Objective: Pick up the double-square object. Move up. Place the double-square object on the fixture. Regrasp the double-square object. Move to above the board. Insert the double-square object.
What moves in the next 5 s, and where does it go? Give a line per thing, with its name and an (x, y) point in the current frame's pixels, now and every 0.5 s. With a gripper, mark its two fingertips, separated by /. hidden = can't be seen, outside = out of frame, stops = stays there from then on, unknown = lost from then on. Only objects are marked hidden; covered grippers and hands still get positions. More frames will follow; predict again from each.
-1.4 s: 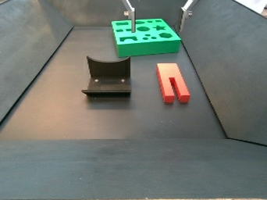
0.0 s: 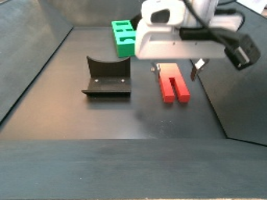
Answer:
red double-square object: (172, 81) (172, 81) (172, 81) (172, 81) (172, 82) (176, 69) (180, 51) (185, 30) (174, 16) (157, 9) (144, 5)
gripper: (158, 81)/(189, 80) (158, 94)/(187, 93) (166, 94)/(179, 94) (167, 94)/(180, 94) (166, 95)/(180, 95) (169, 83)/(183, 82) (172, 66)/(187, 66) (177, 44)/(194, 44) (167, 26)/(184, 27) (148, 19)/(164, 20) (135, 16)/(151, 17)

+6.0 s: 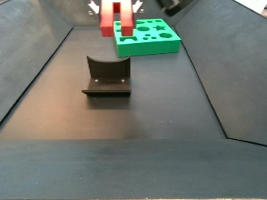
red double-square object: (117, 8) (106, 8) (107, 32) (108, 53) (108, 62) stops
gripper: (108, 26)/(126, 26) (98, 31)/(115, 30) (101, 59)/(116, 59) (101, 80)/(115, 80) (95, 81)/(120, 81) (89, 68)/(120, 68) (85, 46)/(120, 46) (82, 10)/(118, 9) outside stops

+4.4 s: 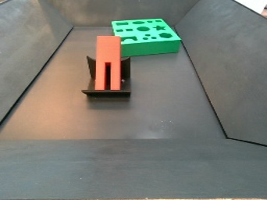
red double-square object: (108, 62) (108, 62) (108, 62) (108, 62) (108, 62) (108, 62) (108, 62) (108, 61) (108, 46) (108, 22) (107, 6)
gripper: outside outside outside outside outside (89, 9)/(123, 6) (93, 34)/(124, 31) (100, 49)/(118, 48) (102, 35)/(115, 34) (100, 11)/(115, 10) outside

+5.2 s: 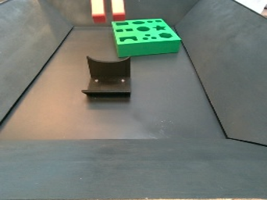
red double-square object: (106, 2) hidden hidden hidden hidden hidden (144, 0) (136, 0) (128, 1) (123, 2) (123, 4)

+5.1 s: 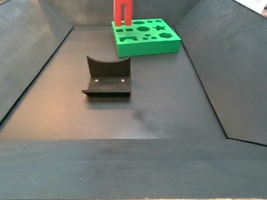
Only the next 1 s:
red double-square object: (123, 4) (123, 10) (126, 14)

